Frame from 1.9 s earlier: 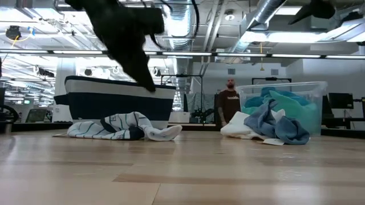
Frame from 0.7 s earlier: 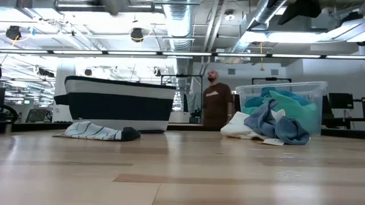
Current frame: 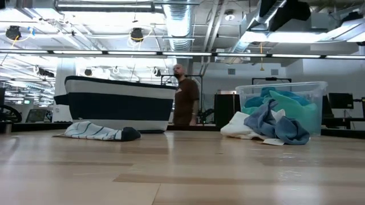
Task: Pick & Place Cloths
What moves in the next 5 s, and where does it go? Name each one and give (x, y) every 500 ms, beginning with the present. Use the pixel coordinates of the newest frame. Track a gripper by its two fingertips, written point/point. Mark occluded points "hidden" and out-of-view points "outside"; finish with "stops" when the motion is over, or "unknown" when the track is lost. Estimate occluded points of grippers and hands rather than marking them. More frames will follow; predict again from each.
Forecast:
robot's left gripper: outside outside outside (124, 29)/(133, 7) (127, 100)/(138, 100) (114, 139)/(128, 142) (125, 135)/(126, 135) outside outside outside outside
robot's right gripper: (260, 17)/(269, 32) (256, 25)/(266, 38) (256, 25)/(266, 38) (256, 25)/(266, 38) (256, 25)/(266, 38) (256, 23)/(266, 37) (259, 18)/(267, 33) (256, 16)/(265, 32) (252, 14)/(261, 31) (249, 11)/(259, 29) (248, 8)/(256, 26)

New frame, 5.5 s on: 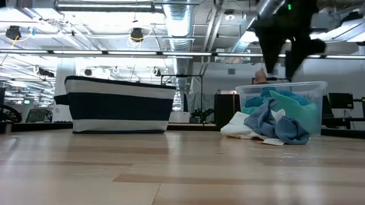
grey-blue cloth: (276, 125) (261, 102) (246, 80) (229, 60) (201, 52) hidden hidden hidden hidden hidden hidden
robot's right gripper: (267, 73)/(284, 79) (278, 134)/(295, 133) (264, 85)/(264, 86) outside outside outside outside outside outside outside/(240, 2) (254, 89)/(261, 84)

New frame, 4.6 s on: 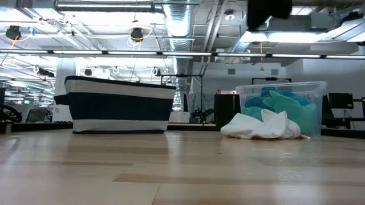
white cloth: (262, 127) (258, 127) (255, 128) (251, 128) (227, 85) (257, 44) (263, 63) (270, 82) (274, 92) stops
robot's left gripper: outside outside outside outside outside outside outside outside outside (46, 1)/outside outside
robot's right gripper: (246, 25)/(248, 31) (249, 93)/(257, 88) (266, 100)/(279, 99) (264, 140)/(274, 141) (228, 57)/(228, 57) (263, 24)/(263, 24) (286, 48)/(286, 48) (262, 77)/(262, 77) (273, 113)/(273, 113) (262, 93)/(269, 93) (263, 24)/(272, 31)

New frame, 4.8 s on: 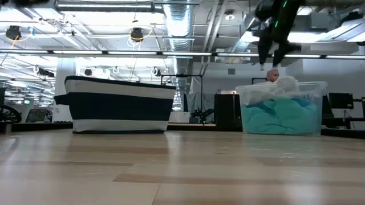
robot's left gripper: outside outside outside outside outside outside (43, 11)/(43, 11) outside outside outside outside
robot's right gripper: (261, 67)/(272, 70) outside outside outside (283, 21)/(283, 21) (287, 26)/(287, 26) (289, 36)/(289, 37) stops

